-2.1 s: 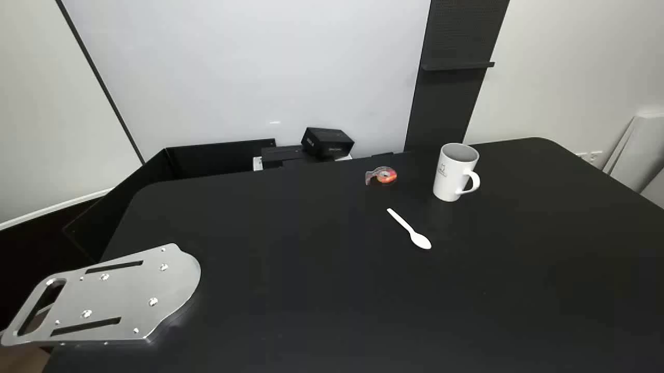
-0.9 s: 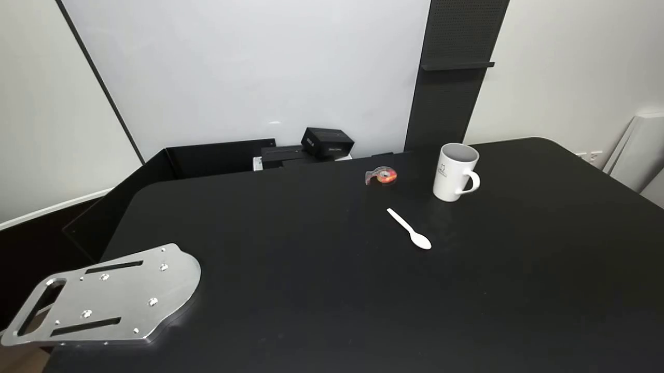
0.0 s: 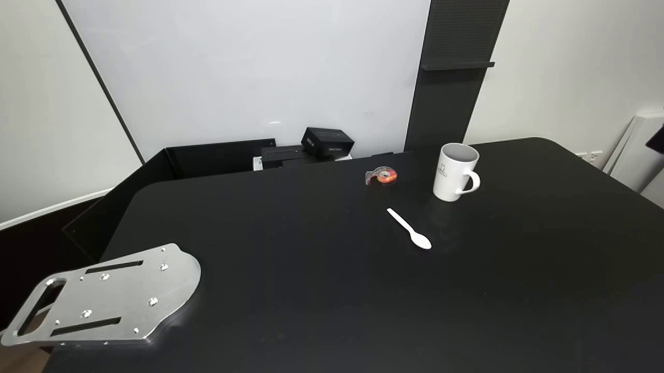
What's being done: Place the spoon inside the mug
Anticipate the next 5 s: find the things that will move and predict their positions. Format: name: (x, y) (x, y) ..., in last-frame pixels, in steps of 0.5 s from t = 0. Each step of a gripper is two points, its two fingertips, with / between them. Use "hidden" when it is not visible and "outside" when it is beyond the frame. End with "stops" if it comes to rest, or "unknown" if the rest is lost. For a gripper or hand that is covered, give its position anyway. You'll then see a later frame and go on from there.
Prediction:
gripper: outside/(659, 146) (629, 139)/(590, 142) (581, 143)/(542, 149) (544, 150)/(505, 157) (524, 157)/(485, 166) (525, 157)/(486, 166) (521, 156)/(483, 166) (490, 150)/(455, 161) (457, 151)/(424, 163) (440, 156)/(409, 167) (431, 170)/(400, 181)

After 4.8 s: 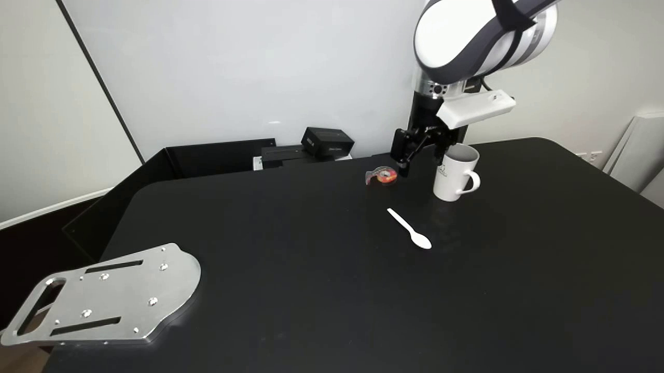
white plastic spoon: (412, 231) (412, 231) (412, 231) (412, 231) (412, 231) (412, 231) (412, 231) (412, 231) (415, 231) (419, 218) (419, 190)
gripper: (435, 163)/(404, 175) (424, 177)/(394, 189) (419, 190)/(389, 201) (412, 198)/(382, 207) (407, 203)/(377, 210) (407, 204)/(376, 212) (408, 208)/(378, 216) (404, 212)/(383, 218) (398, 211)/(392, 213) (404, 204)/(399, 204) (392, 184)/(387, 185)

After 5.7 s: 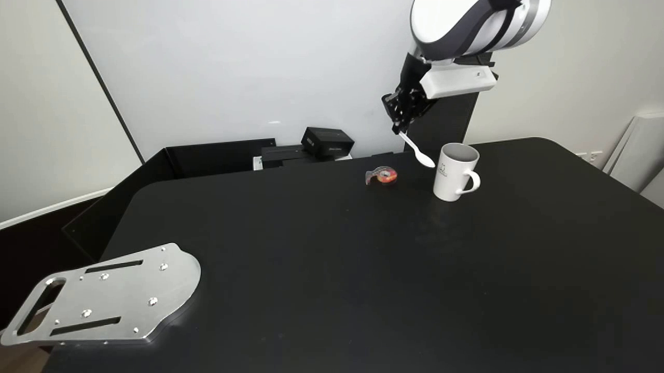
white plastic spoon: (418, 151) (428, 131) (438, 119) (445, 120) (449, 128) (454, 135) (457, 138) (459, 140) (459, 151) (458, 166) (453, 166)
gripper: (401, 131)/(396, 132) (415, 103)/(410, 104) (428, 90)/(423, 91) (439, 89)/(434, 89) (444, 101)/(439, 102) (449, 106)/(445, 106) (452, 107)/(448, 107) (456, 110)/(451, 111) (457, 122)/(452, 123) (463, 127)/(448, 128) (473, 116)/(442, 119)

